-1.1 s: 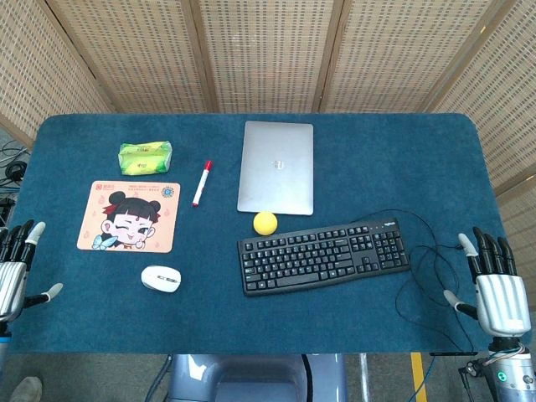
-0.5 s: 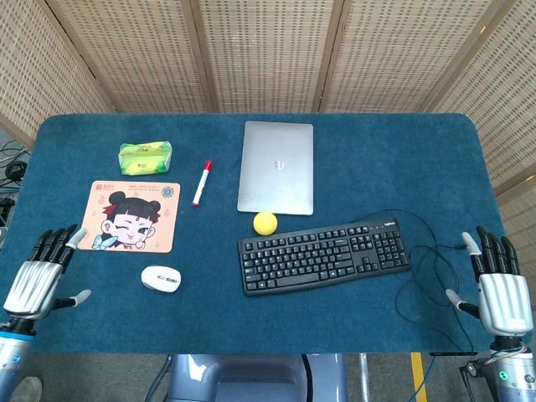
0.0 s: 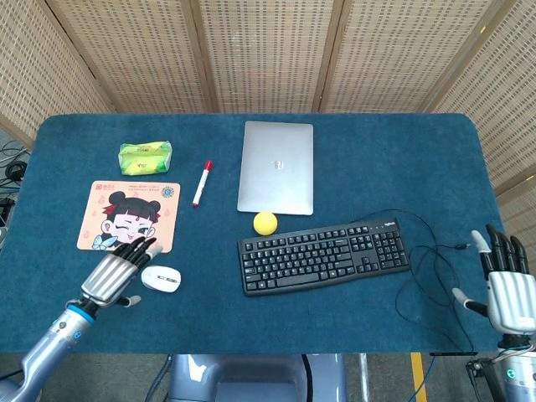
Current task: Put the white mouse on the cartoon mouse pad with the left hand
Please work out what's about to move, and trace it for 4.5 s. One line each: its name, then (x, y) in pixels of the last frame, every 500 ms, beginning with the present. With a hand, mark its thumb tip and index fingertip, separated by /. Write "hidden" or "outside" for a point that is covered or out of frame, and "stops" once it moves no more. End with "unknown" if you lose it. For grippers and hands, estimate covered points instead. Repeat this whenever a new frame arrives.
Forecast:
white computer mouse: (161, 279) (161, 279) (157, 279) (140, 255) (117, 225) (113, 223) (118, 219) (121, 214) (117, 209) (117, 209)
left robot hand: (139, 298)/(162, 246) (156, 297)/(177, 262) (161, 295)/(174, 265) (149, 271)/(151, 241) (130, 232)/(120, 211) (126, 223)/(110, 209) (131, 217)/(115, 206) (135, 214)/(119, 202) (135, 199)/(105, 171) (124, 195)/(99, 143)
right robot hand: (454, 290)/(474, 232) (457, 288)/(478, 230) (460, 287)/(483, 229) (459, 287)/(481, 229) (459, 286)/(483, 228) (462, 283)/(487, 225) (464, 281)/(490, 224) (466, 281)/(492, 224) (464, 281)/(490, 224) (462, 282)/(487, 225)

